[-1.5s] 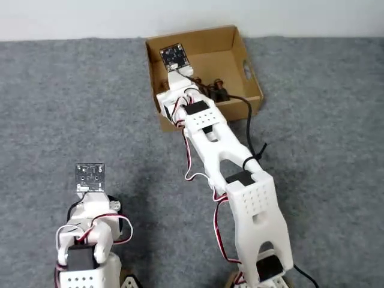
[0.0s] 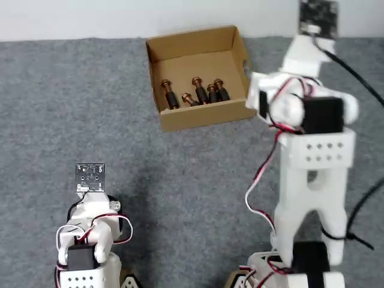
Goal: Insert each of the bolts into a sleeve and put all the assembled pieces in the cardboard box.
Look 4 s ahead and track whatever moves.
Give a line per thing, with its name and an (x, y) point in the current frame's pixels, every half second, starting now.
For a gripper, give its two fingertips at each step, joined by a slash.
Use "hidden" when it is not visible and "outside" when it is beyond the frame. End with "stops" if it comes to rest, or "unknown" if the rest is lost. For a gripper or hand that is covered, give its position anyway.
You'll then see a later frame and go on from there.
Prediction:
right gripper: (263, 91)/(274, 91) (279, 106)/(287, 106) (292, 128)/(297, 127) (286, 150)/(291, 150) (277, 166)/(281, 166) (263, 197)/(268, 197) (259, 215)/(264, 216) stops

